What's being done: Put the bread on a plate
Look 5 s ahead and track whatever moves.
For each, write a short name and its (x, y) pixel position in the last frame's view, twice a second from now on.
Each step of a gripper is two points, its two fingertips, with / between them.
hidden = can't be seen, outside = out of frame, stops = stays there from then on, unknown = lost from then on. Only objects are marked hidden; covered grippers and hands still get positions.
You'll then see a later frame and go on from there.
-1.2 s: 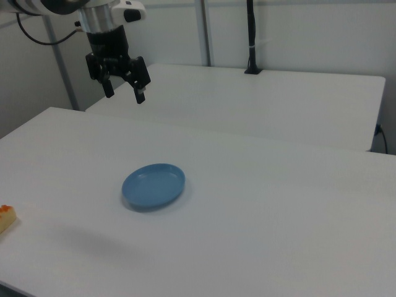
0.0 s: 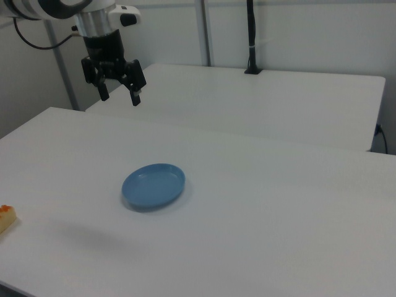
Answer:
gripper: (136, 104)/(107, 100) (136, 106)/(107, 102) (120, 110)/(90, 107) (82, 126)/(56, 122) (30, 145)/(4, 138) outside outside outside outside outside outside

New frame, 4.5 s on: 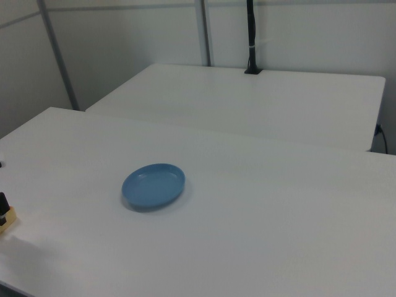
bread with orange topping: (2, 221) (2, 220) (15, 198) (60, 163) (112, 128) (125, 143) (138, 158) (150, 172) (150, 176) (149, 180) (148, 182)
gripper: outside outside (8, 208)/outside (63, 149)/(54, 147) (112, 133)/(104, 131) (138, 139)/(130, 137) (144, 151)/(137, 149) (151, 177)/(143, 175) (155, 176)/(138, 172) (152, 153)/(131, 150) (135, 112)/(112, 112)

